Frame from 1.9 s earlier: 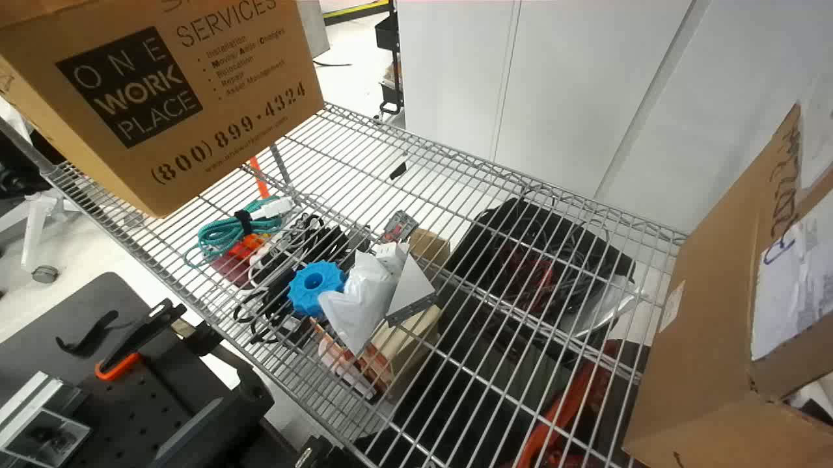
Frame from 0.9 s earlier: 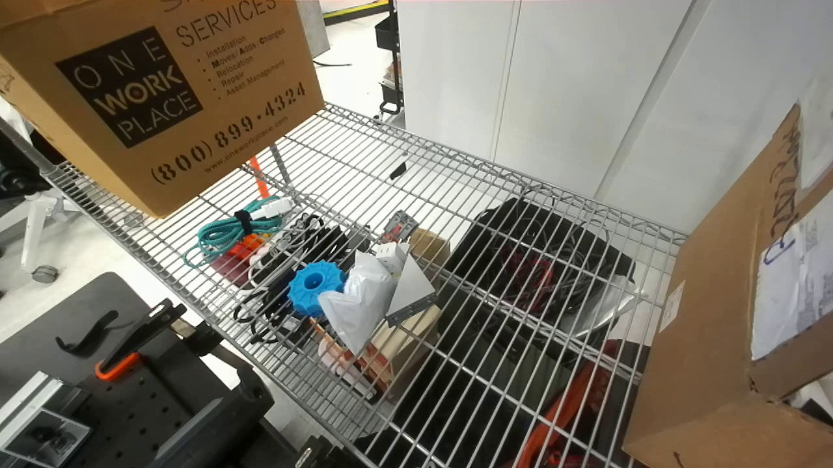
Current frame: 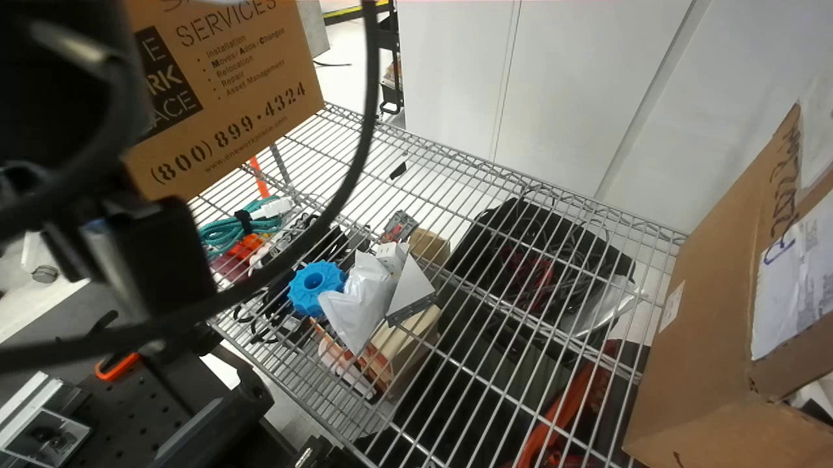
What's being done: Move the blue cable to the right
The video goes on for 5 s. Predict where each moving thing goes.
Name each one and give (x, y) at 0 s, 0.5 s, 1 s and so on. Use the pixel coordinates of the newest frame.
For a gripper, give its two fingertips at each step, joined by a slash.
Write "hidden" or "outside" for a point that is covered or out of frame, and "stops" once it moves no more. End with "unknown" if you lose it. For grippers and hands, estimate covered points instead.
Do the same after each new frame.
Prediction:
coiled blue cable: (237, 227) (237, 227) (237, 227) (237, 227) (237, 227) (237, 227) (237, 227) (237, 227) (237, 227) (229, 230) (221, 238)
gripper: (169, 351)/(88, 277) (300, 237)/(216, 219) (316, 200)/(245, 198) (306, 183)/(237, 185) (308, 183)/(239, 184) (308, 183)/(240, 185) (310, 192)/(252, 187) (297, 181)/(247, 170) (281, 188)/(237, 174) (270, 195)/(229, 180) (248, 203)/(210, 185)

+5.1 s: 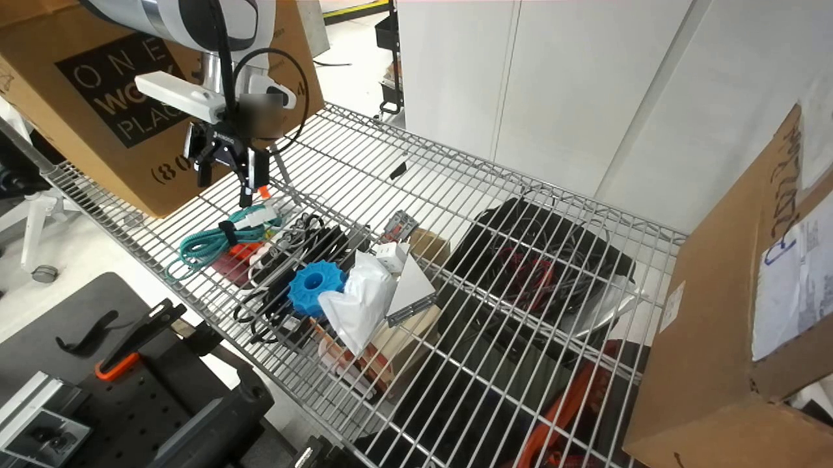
coiled blue cable: (220, 239) (220, 239) (220, 239) (222, 238) (230, 234) (238, 226) (243, 213) (256, 233) (280, 274) (322, 295) (382, 269)
gripper: (245, 205)/(207, 186) (229, 205)/(194, 185) (222, 230)/(190, 209) (246, 246)/(219, 227) (249, 245)/(233, 234) (252, 225)/(241, 217) (266, 205)/(257, 198) (276, 239)/(268, 230) (309, 274)/(304, 263) (358, 312)/(352, 297) (413, 251)/(402, 240)

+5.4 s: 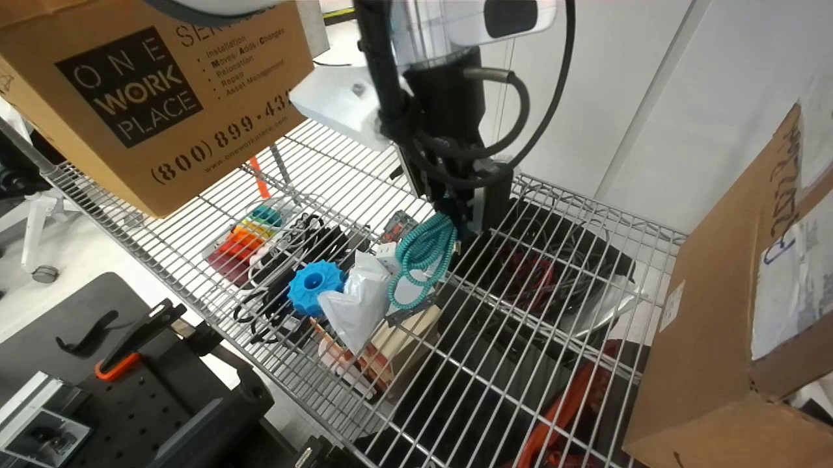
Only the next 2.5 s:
coiled blue cable: (431, 248) (469, 242) (475, 242) stops
gripper: (470, 242)/(455, 233) (499, 232)/(483, 227) (495, 236)/(481, 231) (488, 239)/(462, 231) (508, 215)/(456, 203) (456, 170)/(407, 161)

